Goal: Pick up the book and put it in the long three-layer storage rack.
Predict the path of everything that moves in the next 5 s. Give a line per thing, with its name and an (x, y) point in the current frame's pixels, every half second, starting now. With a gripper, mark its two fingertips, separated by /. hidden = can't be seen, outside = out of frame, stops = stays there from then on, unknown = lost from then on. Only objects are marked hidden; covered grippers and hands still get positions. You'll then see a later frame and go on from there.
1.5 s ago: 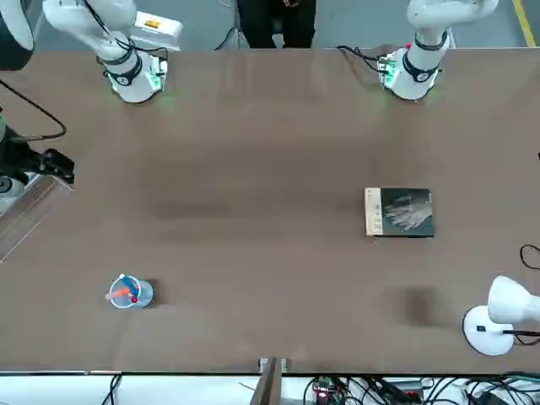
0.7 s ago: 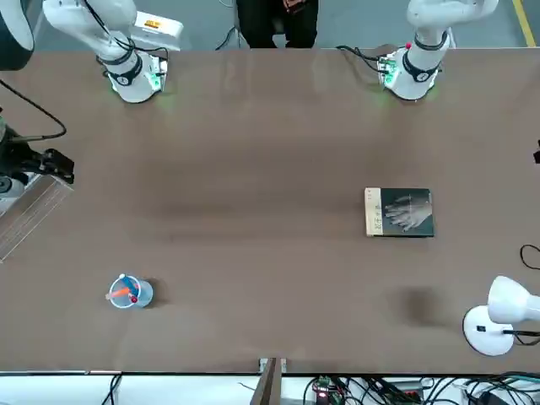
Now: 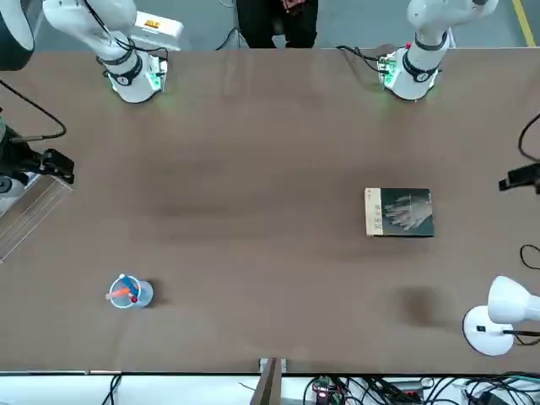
right gripper: (500, 186)/(537, 192) (483, 192)/(516, 199) (467, 197)/(495, 206) (454, 200)/(478, 210) (446, 199)/(468, 211) (440, 198)/(458, 212) (440, 199)/(453, 214) (441, 197)/(449, 215) (444, 199)/(449, 216) (438, 201)/(440, 217) (435, 204)/(436, 218)

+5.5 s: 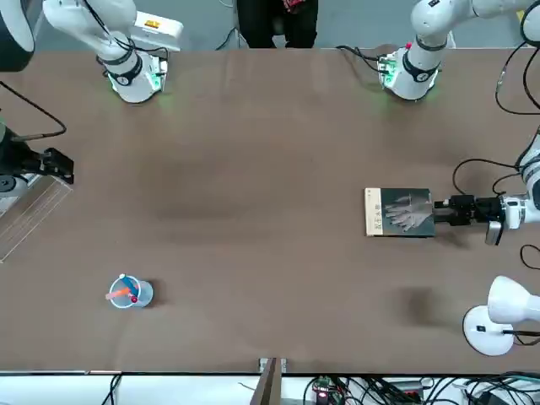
right gripper: (434, 205)/(435, 219) (432, 206)/(433, 219) (432, 208)/(433, 221) (428, 210)/(430, 222) (427, 211)/(429, 224) (426, 213)/(428, 224) (423, 214)/(426, 225) (421, 215)/(424, 226) (420, 217)/(424, 227) (418, 219)/(423, 227) (416, 220)/(421, 226)

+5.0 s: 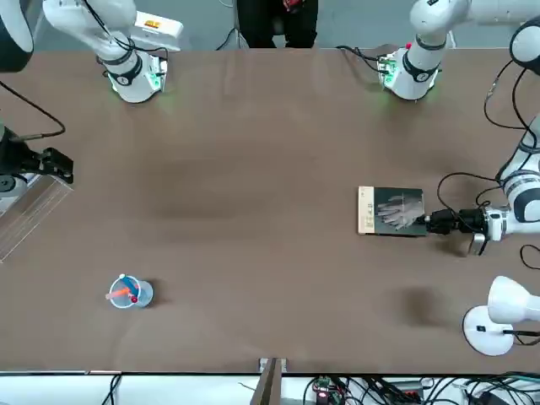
dark book with hands on cover: (391, 211) (391, 211) (392, 212) (392, 212) (390, 212) (376, 211) (361, 210) (338, 215) (311, 219) (284, 216) (263, 213)
right gripper: (416, 220)/(421, 226) (416, 222)/(419, 225) (417, 223)/(421, 226) (419, 224)/(422, 226) (417, 225)/(420, 227) (403, 226)/(406, 229) (389, 228)/(392, 230) (367, 233)/(370, 235) (341, 236)/(344, 237) (315, 233)/(317, 235) (295, 229)/(298, 231)

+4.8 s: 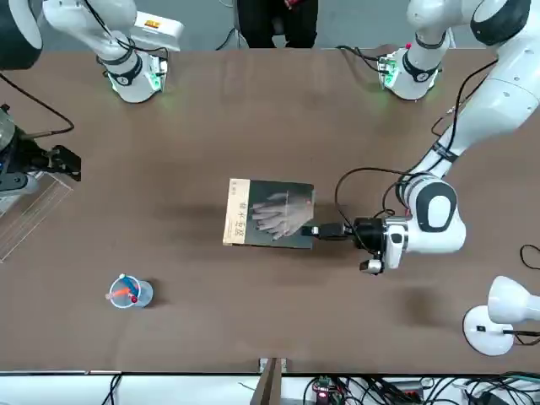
dark book with hands on cover: (269, 213) (255, 212) (241, 212) (229, 210) (223, 208) (220, 208) stops
left gripper: (79, 179)/(37, 177) (85, 179)/(43, 180) (91, 178)/(49, 183) (94, 181)/(57, 189) (91, 189)/(68, 200) (96, 203)/(87, 209) (116, 210)/(112, 211) (134, 211)/(128, 212) (151, 211)/(138, 211) (161, 208)/(147, 206) (170, 203)/(157, 201)
right gripper: (301, 230)/(304, 232) (286, 228)/(289, 229) (271, 225)/(274, 227) (260, 223)/(262, 225) (254, 222)/(257, 223) (252, 221)/(254, 223) (251, 222)/(253, 224) stops

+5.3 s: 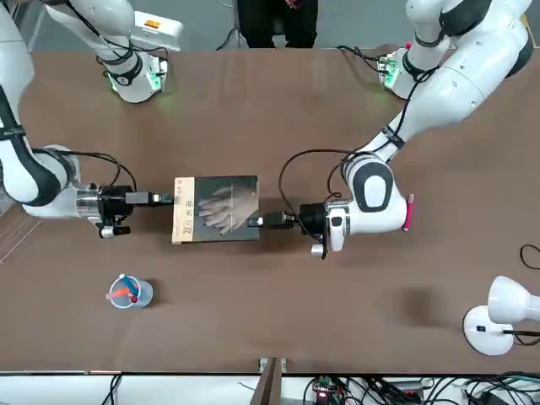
dark book with hands on cover: (216, 208) (215, 208) (213, 208) (213, 208) (213, 208) (210, 210) (208, 212) (198, 214) (174, 215) (142, 215) (109, 215)
left gripper: (175, 200)/(164, 198) (183, 197)/(174, 195) (193, 191)/(188, 188) (197, 186)/(193, 185) (197, 182)/(193, 181) (194, 181)/(191, 181) (192, 181)/(189, 182) (181, 182)/(179, 183) (159, 182)/(156, 183) (129, 181)/(127, 182) (98, 181)/(95, 182)
right gripper: (247, 222)/(250, 224) (247, 222)/(249, 223) (245, 221)/(248, 223) (245, 220)/(247, 222) (245, 221)/(247, 223) (243, 222)/(247, 222) (242, 222)/(246, 222) (244, 223)/(251, 223) (248, 228)/(256, 230) (256, 235)/(267, 240) (267, 241)/(284, 248)

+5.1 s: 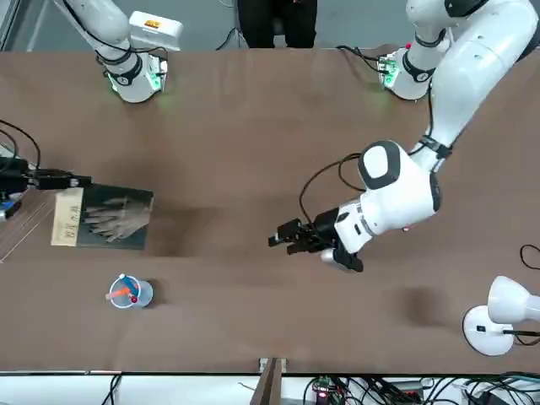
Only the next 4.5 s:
dark book with hands on cover: (103, 215) (71, 209) (43, 208) (10, 203) (1, 198) (0, 195) (0, 193) (0, 192) (0, 185) (0, 184)
left gripper: (91, 181)/(89, 182) (62, 175)/(60, 177) (37, 173)/(35, 175) (8, 169)/(6, 172) outside outside outside outside outside outside
right gripper: (269, 242)/(288, 250) (306, 250)/(329, 260) (343, 247)/(374, 261) (369, 237)/(403, 252) (401, 234)/(437, 246) (420, 231)/(457, 241) (435, 227)/(473, 237) (450, 223)/(489, 233) (472, 202)/(515, 206) (487, 186)/(531, 189)

